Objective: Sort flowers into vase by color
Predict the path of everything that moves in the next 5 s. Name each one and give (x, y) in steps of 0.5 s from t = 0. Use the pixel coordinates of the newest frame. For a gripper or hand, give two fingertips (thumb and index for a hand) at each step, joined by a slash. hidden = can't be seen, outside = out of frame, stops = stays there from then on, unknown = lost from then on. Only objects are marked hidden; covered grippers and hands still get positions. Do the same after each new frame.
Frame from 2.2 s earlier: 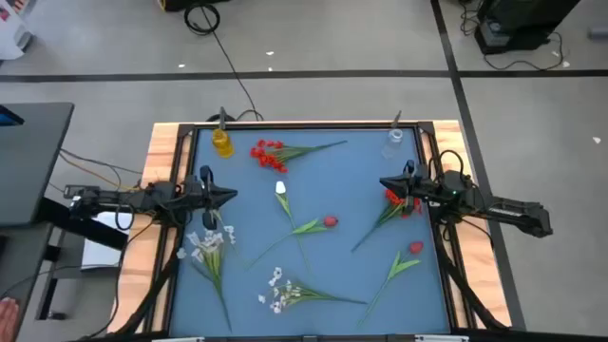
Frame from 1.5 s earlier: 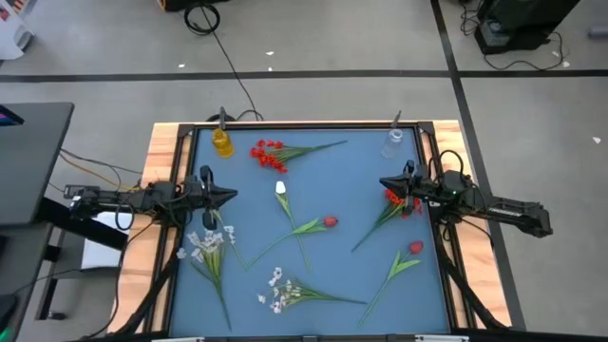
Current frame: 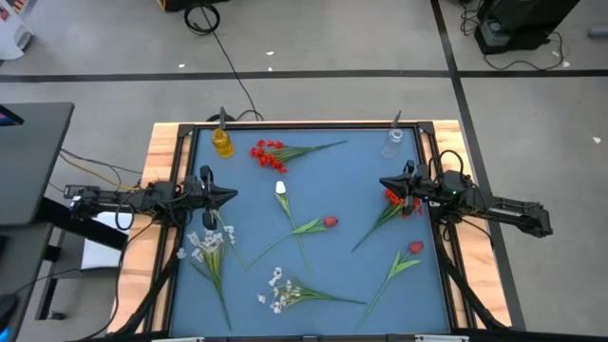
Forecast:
robot's left gripper: (238, 193)/(238, 194) (238, 193)/(238, 194) (238, 193)/(238, 194) (233, 182)/(233, 183) (226, 175)/(226, 175) (243, 185)/(243, 186) (250, 186)/(251, 187) (256, 181)/(261, 182) (267, 185)/(274, 185) (271, 212)/(279, 212) (282, 214)/(289, 213)
robot's right gripper: (380, 181)/(380, 180) (381, 178)/(381, 177) (405, 142)/(405, 142) (385, 155)/(385, 155) (364, 160)/(364, 160) (348, 163)/(348, 163) (351, 180)/(354, 180) (359, 187)/(363, 187) (371, 178)/(377, 178) (365, 191)/(371, 190) (357, 188)/(362, 186)

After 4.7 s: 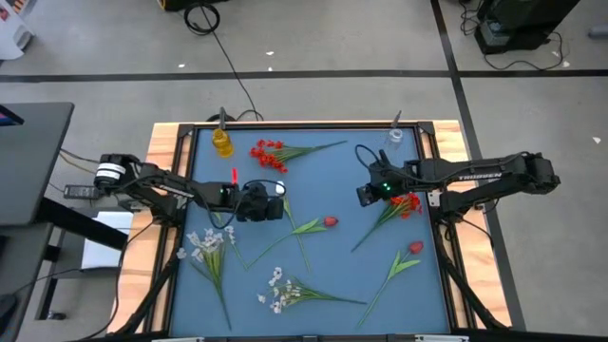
red flower bunch: (391, 212) (391, 212) (391, 212) (391, 212) (390, 209) (386, 199) (378, 163) (380, 122) (392, 89) (402, 80) (410, 88)
robot's left gripper: (274, 216)/(282, 215) (285, 206)/(293, 207) (297, 175)/(302, 180) (294, 170)/(299, 177) (289, 169)/(293, 175) (287, 170)/(291, 176) (290, 169)/(293, 175) (305, 156)/(308, 164) (308, 149)/(312, 157) (310, 146)/(314, 154) (309, 143)/(313, 151)
robot's right gripper: (361, 195)/(366, 193) (363, 196)/(368, 195) (382, 219)/(388, 220) (381, 224)/(388, 226) (380, 217)/(386, 221) (378, 215)/(379, 215) (368, 176)/(369, 176) (381, 130)/(383, 129) (399, 97)/(400, 97) (401, 86)/(401, 86) (404, 101)/(405, 101)

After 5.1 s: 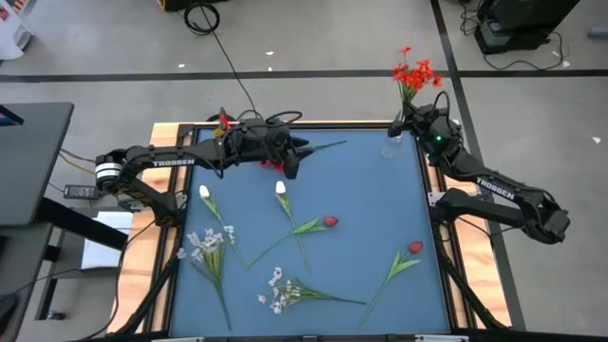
red flower bunch: (411, 89) (407, 101) (403, 112) stops
red flower bunch: (287, 154) (287, 154) (287, 154) (287, 154) (287, 154) (287, 154) (287, 154) (287, 154) (287, 154) (285, 147) (282, 111)
hand on the right: outside outside outside outside outside outside (325, 334)/(335, 317) (330, 326)/(339, 309) (336, 325)/(345, 308) (337, 329)/(347, 314) outside
robot's left gripper: (308, 142)/(313, 150) (304, 135)/(310, 142) (289, 156)/(296, 161) (264, 186)/(273, 190) (260, 173)/(267, 178) (250, 164)/(257, 169) stops
robot's right gripper: (403, 103)/(404, 103) (396, 119)/(403, 117) (409, 137)/(417, 135) (390, 165)/(396, 164) (337, 181)/(340, 175) (311, 169)/(314, 161) (305, 155)/(306, 145) (311, 151)/(311, 142) (314, 153)/(315, 146) (318, 153)/(318, 152) (302, 135)/(302, 135)

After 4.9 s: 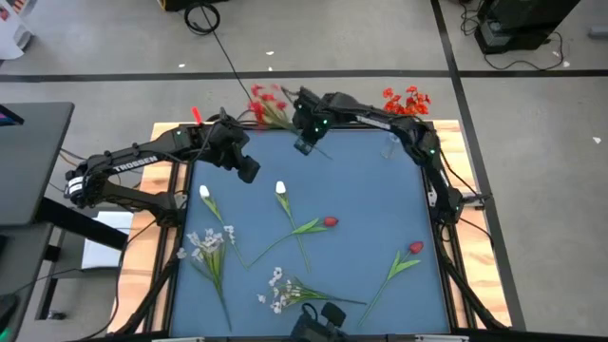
red flower bunch: (280, 116) (289, 93) (301, 106) (307, 108) (313, 124) (323, 136) (361, 122) (391, 101) (395, 104) (401, 103) (406, 97)
robot's left gripper: (248, 161)/(255, 167) (275, 139)/(281, 147) (310, 134)/(310, 143) (312, 147)/(312, 148) (311, 160)/(311, 160) (314, 172)/(314, 172) (303, 155)/(303, 161) stops
robot's right gripper: (304, 141)/(304, 141) (305, 135)/(305, 135) (313, 149)/(313, 149) (312, 154)/(312, 153) (315, 159)/(318, 149) (310, 160)/(311, 157) (361, 128)/(362, 127) (388, 103)/(389, 103) (391, 104)/(393, 103) (395, 112)/(402, 111) (399, 119)/(405, 118)

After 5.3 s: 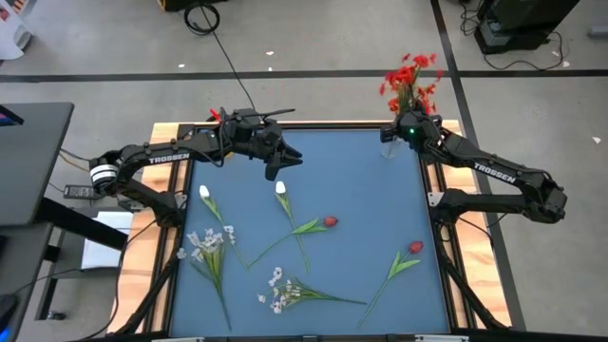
red flower bunch: (407, 93) (402, 99) (398, 104) (399, 111) stops
robot's left gripper: (301, 156)/(302, 162) (301, 156)/(302, 162) (301, 156)/(301, 162) (300, 157)/(301, 163) (299, 158)/(300, 164) (294, 171)/(297, 176) (289, 182)/(293, 186) (276, 206)/(279, 212) (284, 209)/(286, 216) (285, 224)/(287, 231) (283, 203)/(289, 207)
robot's right gripper: (399, 117)/(400, 117) (397, 125)/(398, 125) (393, 134)/(394, 134) (385, 137)/(395, 134) (390, 145)/(399, 143) (360, 172)/(367, 169) (353, 223)/(360, 221) (350, 244)/(355, 245) (356, 260)/(362, 261) (368, 273)/(375, 273) (354, 256)/(360, 256)

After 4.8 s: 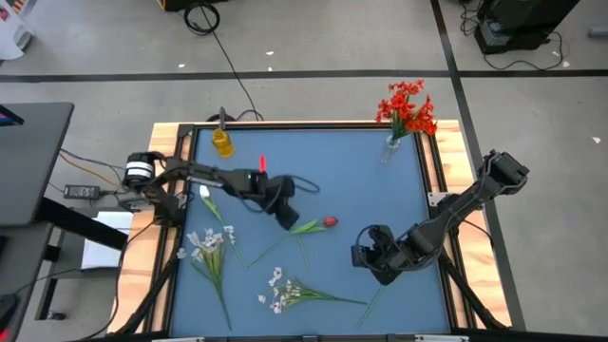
white tulip: (291, 219) (291, 219) (294, 211) (301, 194) (319, 178) (330, 168) (361, 145) (408, 120) (412, 113) (412, 108) (411, 107)
robot's left gripper: (285, 212)/(289, 217) (283, 204)/(290, 206) (290, 200)/(290, 201) (321, 176)/(321, 176) (330, 166)/(330, 166) (330, 163)/(330, 164) (325, 150)/(326, 154) (324, 148)/(325, 152) stops
robot's right gripper: (357, 260)/(363, 261) (352, 252)/(358, 252) (344, 238)/(350, 236) (334, 210)/(339, 208) (333, 183)/(338, 178) (327, 176)/(328, 176) (367, 141)/(367, 141) (409, 119)/(409, 119) (411, 108)/(411, 108) (412, 103)/(412, 103) (407, 108)/(407, 108)

